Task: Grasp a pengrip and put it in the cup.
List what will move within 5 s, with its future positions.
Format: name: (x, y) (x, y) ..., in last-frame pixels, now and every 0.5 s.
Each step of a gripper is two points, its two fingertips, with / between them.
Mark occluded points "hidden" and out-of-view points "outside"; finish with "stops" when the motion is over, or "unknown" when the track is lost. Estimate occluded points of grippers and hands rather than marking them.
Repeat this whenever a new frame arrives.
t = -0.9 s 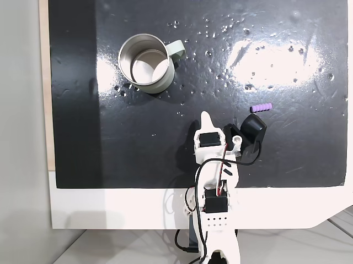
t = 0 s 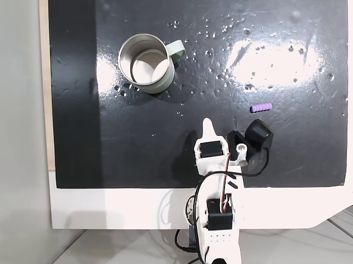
gripper: (212, 119)/(212, 119) (235, 122)/(235, 122) (258, 120)/(258, 119) (278, 116)/(276, 99) (293, 110)/(292, 87) (275, 111)/(276, 89) (260, 121)/(259, 101) (257, 123)/(255, 106) (262, 126)/(261, 120) (267, 126)/(267, 125) (268, 106)/(268, 105)

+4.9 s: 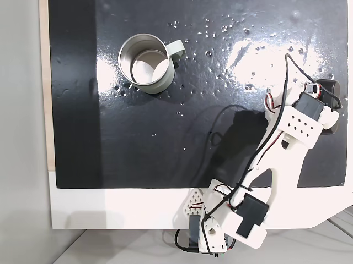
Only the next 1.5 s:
purple pen grip: hidden hidden (167, 45) (152, 45)
gripper: (269, 111)/(269, 110) (238, 71)/(238, 70) (165, 52)/(165, 51) (139, 52)/(139, 51)

